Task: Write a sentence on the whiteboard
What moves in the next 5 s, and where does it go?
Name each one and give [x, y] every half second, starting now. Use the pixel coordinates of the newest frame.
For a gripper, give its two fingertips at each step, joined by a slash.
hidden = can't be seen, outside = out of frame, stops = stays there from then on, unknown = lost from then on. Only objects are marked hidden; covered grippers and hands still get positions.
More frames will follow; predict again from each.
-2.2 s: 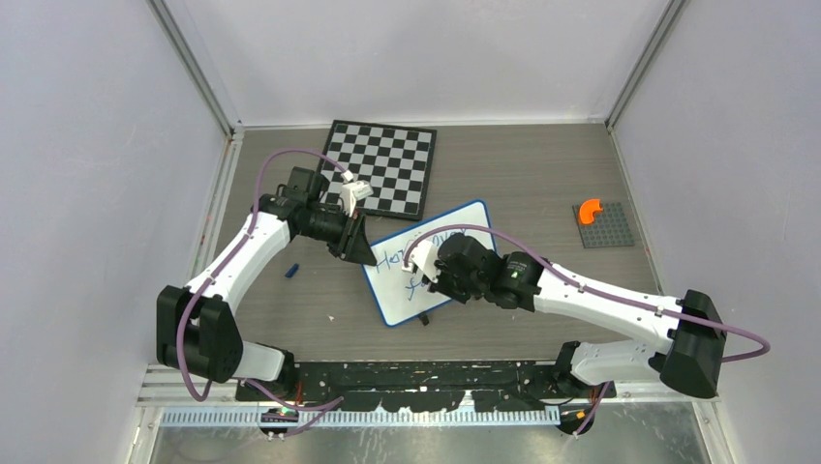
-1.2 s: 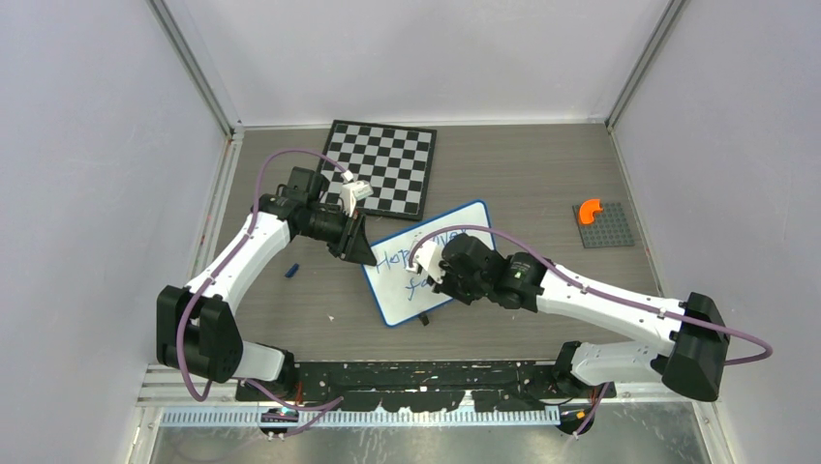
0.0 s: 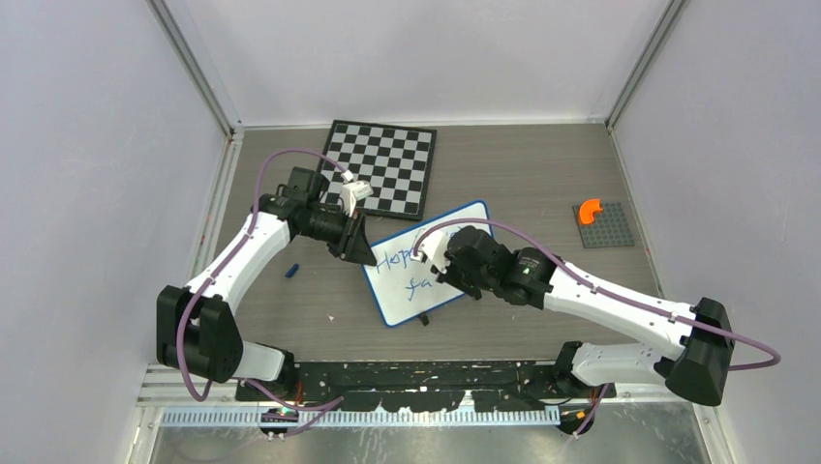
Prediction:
white marker pen: [448, 279] [446, 282] [446, 282] [450, 272] [452, 267] [457, 276] [464, 278] [464, 276] [458, 274] [466, 269] [462, 267]
robot's right gripper: [451, 275]/[453, 270] [447, 277]/[449, 273] [451, 282]/[453, 278] [455, 267]/[457, 263] [455, 269]/[457, 265] [458, 281]/[460, 277] [463, 280]/[464, 276] [462, 278]/[464, 274] [459, 275]/[461, 271] [469, 268]/[472, 264] [463, 269]/[465, 265]

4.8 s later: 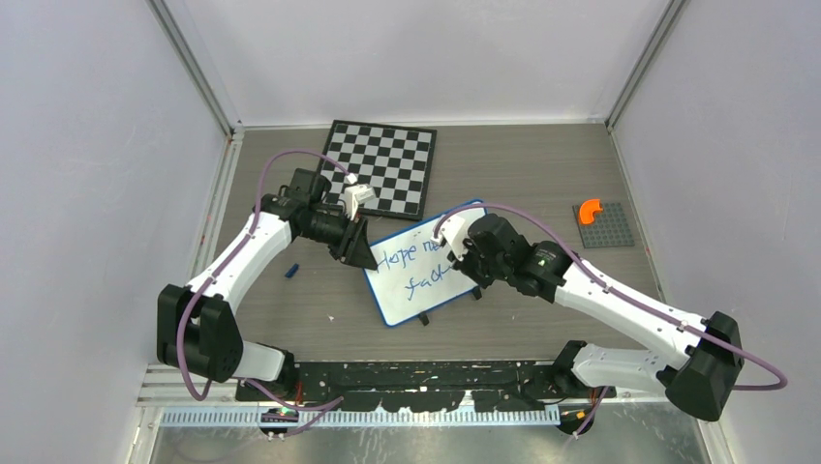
white marker pen: [464, 267] [458, 269] [462, 270] [470, 270] [471, 265] [469, 265] [467, 266] [468, 270] [464, 272] [469, 275] [481, 271]
robot's left gripper: [374, 262]/[378, 266] [374, 262]/[378, 266] [374, 262]/[378, 266] [375, 262]/[378, 266] [375, 262]/[378, 266] [375, 262]/[378, 266] [375, 262]/[378, 266] [375, 262]/[378, 266] [375, 263]/[378, 266] [372, 259]/[382, 267] [367, 244]/[378, 256]
robot's right gripper: [465, 269]/[467, 265] [459, 273]/[461, 269] [465, 276]/[467, 272] [472, 271]/[475, 267] [476, 263]/[479, 259] [473, 264]/[476, 260] [471, 267]/[474, 263] [479, 273]/[481, 269] [469, 279]/[471, 275] [461, 281]/[462, 277] [483, 273]/[486, 269]

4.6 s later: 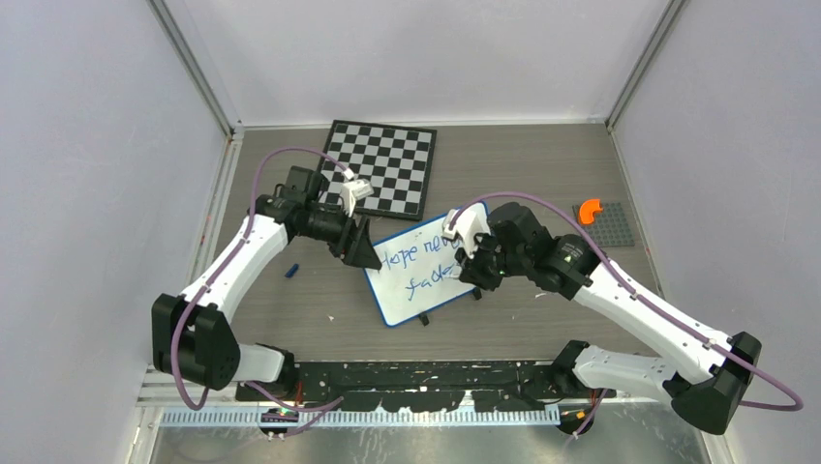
white marker pen: [471, 276] [485, 269] [483, 264] [483, 263] [484, 254] [476, 226] [468, 201] [462, 200] [446, 195] [424, 213] [413, 220]
blue marker cap: [293, 270] [293, 270] [293, 270] [293, 270] [293, 270] [293, 270] hidden hidden [309, 190] [364, 232] [377, 237]
robot's left gripper: [372, 255]/[382, 265] [367, 243]/[378, 254] [362, 239]/[375, 249] [350, 233]/[365, 241] [297, 217]/[315, 222] [276, 255]/[289, 261] [286, 269]/[297, 276] [292, 272]/[294, 274] [299, 193]/[300, 194] [361, 236]/[361, 238] [375, 240]/[375, 241]
robot's right gripper: [462, 276]/[464, 272] [491, 277]/[494, 273] [491, 270]/[494, 266] [492, 270]/[495, 267] [485, 261]/[488, 257] [466, 218]/[470, 214] [466, 202]/[469, 199] [464, 201]/[467, 198] [446, 197]/[449, 195] [426, 217]/[429, 216] [419, 220]/[420, 220]

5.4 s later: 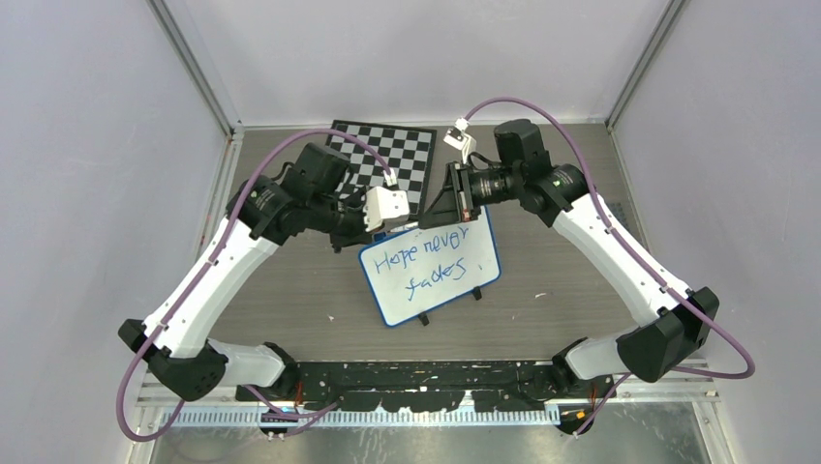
white marker pen: [413, 226] [413, 231] [413, 231] [416, 233] [416, 235] [416, 235] [418, 237] [419, 238] [419, 237] [413, 217] [322, 175]
blue marker cap: [378, 236] [381, 237] [384, 240] [384, 241] [386, 243] [390, 245] [394, 246] [399, 247] [400, 245] [388, 233] [309, 200]
robot's left gripper: [374, 237]/[374, 239] [376, 239]/[376, 241] [378, 243]/[378, 244] [377, 243]/[377, 245] [380, 246]/[380, 248] [387, 246]/[387, 248] [396, 248]/[397, 249] [396, 250]/[397, 252] [398, 248]/[398, 249] [386, 234]/[386, 236] [306, 205]/[307, 206]
robot's right gripper: [420, 225]/[422, 225] [422, 230]/[423, 230] [421, 231]/[423, 230] [422, 235]/[424, 235] [422, 236]/[423, 236] [420, 238]/[422, 237] [419, 240]/[420, 239] [416, 243]/[418, 242] [422, 237]/[424, 236] [440, 180]/[455, 174] [464, 193]/[484, 184]

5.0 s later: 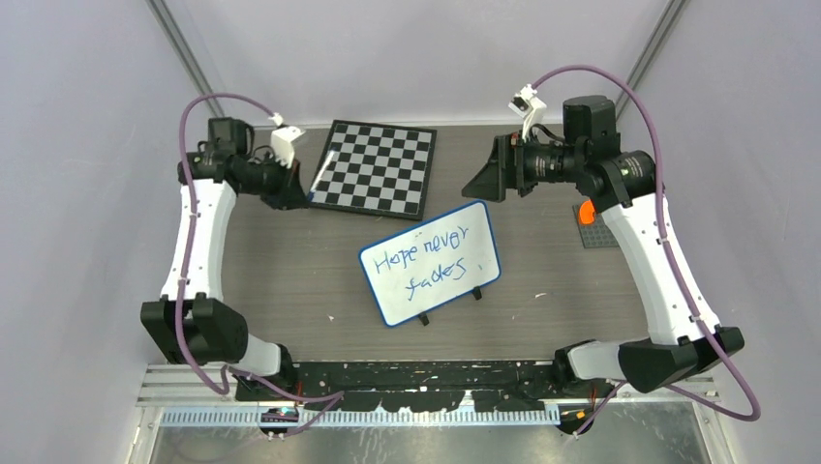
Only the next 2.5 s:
white marker pen: [322, 172] [316, 240] [315, 264] stops
blue marker cap: [309, 197] [302, 260] [299, 282] stops
robot's left gripper: [309, 202]/[310, 203] [299, 274]/[299, 275] [297, 286]/[298, 287] [285, 269]/[308, 284] [254, 186]/[287, 192] unknown
robot's right gripper: [463, 191]/[483, 182] [484, 228]/[510, 217] [503, 240]/[535, 230] [519, 227]/[552, 222] [580, 186]/[613, 193] unknown

